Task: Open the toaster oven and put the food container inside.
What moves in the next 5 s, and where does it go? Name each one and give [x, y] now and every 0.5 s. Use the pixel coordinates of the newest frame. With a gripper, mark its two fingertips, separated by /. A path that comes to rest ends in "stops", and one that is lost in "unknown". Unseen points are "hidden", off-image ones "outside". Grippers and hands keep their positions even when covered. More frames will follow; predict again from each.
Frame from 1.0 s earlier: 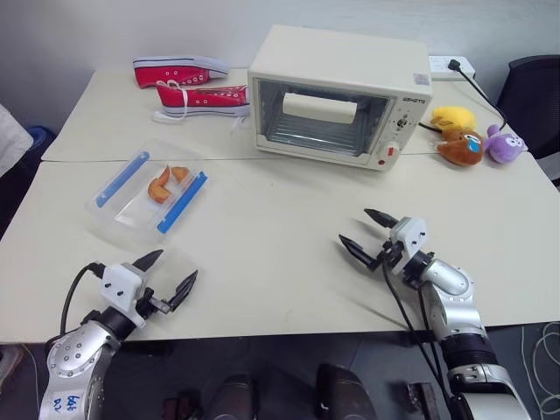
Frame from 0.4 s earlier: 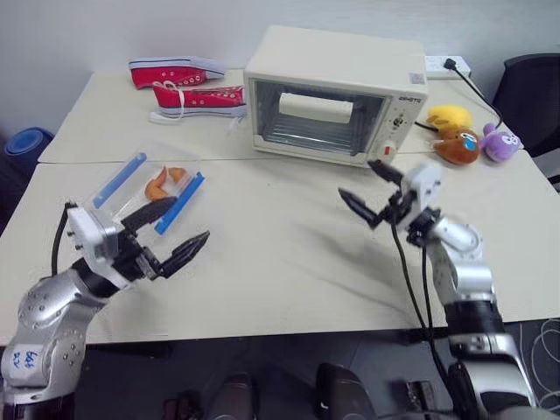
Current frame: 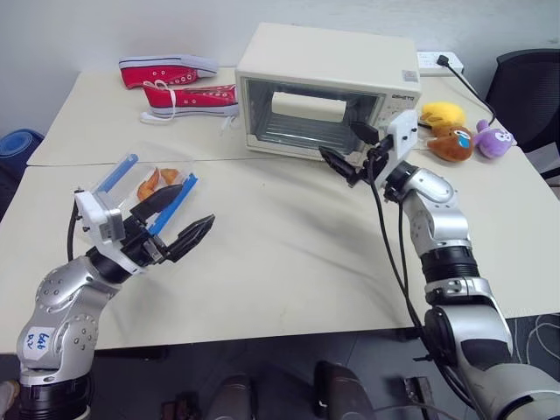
clear plastic food container with blue clips: [135, 195] [133, 195] [131, 196] [127, 197] [134, 195] [141, 192] [147, 191] [152, 190] [150, 191] [147, 192] [149, 198]
glass toaster oven door with cream handle: [309, 118] [307, 120] [299, 144] [297, 148] [300, 164] [302, 183] stops
left gripper: [183, 186]/[214, 215] [186, 198]/[218, 222] [176, 143]/[205, 157] [215, 118]/[227, 124] [245, 132]/[249, 135] [242, 178]/[249, 181] [146, 213]/[170, 218] [50, 248]/[91, 254] [99, 213]/[105, 216] [122, 211]/[127, 215] [99, 203]/[104, 213]
right gripper: [349, 123]/[318, 147] [337, 120]/[304, 143] [326, 162]/[302, 196] [326, 166]/[304, 203] [354, 197]/[333, 233] [400, 234]/[376, 269] [379, 224]/[360, 263] [359, 214]/[343, 257] [330, 220]/[322, 275] [334, 221]/[323, 270] [341, 214]/[326, 262]

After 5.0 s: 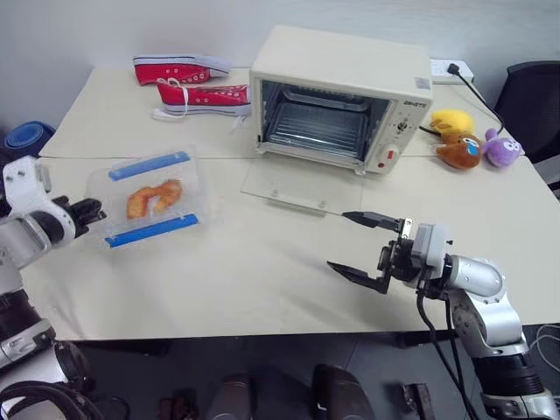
clear plastic food container with blue clips: [149, 198] [260, 180] [311, 164] [318, 164] [321, 168] [323, 164] [317, 148] [312, 132] [305, 123] stops
glass toaster oven door with cream handle: [304, 184] [304, 184] [309, 186] [306, 185] [309, 185] [310, 186] [304, 185] [298, 184] [292, 184] stops
left gripper: [99, 203]/[104, 213] [210, 167]/[212, 173] [262, 147]/[263, 152] [260, 154]/[261, 158] [231, 181]/[232, 185] [234, 194]/[235, 196] [251, 172]/[253, 175] [269, 151]/[271, 154] [263, 141]/[265, 144] [238, 159]/[243, 169] [208, 196]/[218, 226]
right gripper: [341, 214]/[326, 262] [379, 225]/[354, 267] [431, 210]/[389, 244] [437, 212]/[397, 235] [389, 223]/[370, 237] [358, 218]/[354, 223] [351, 189]/[348, 193] [344, 160]/[341, 163] [340, 153]/[337, 156] [337, 177]/[335, 180] [347, 211]/[346, 214]

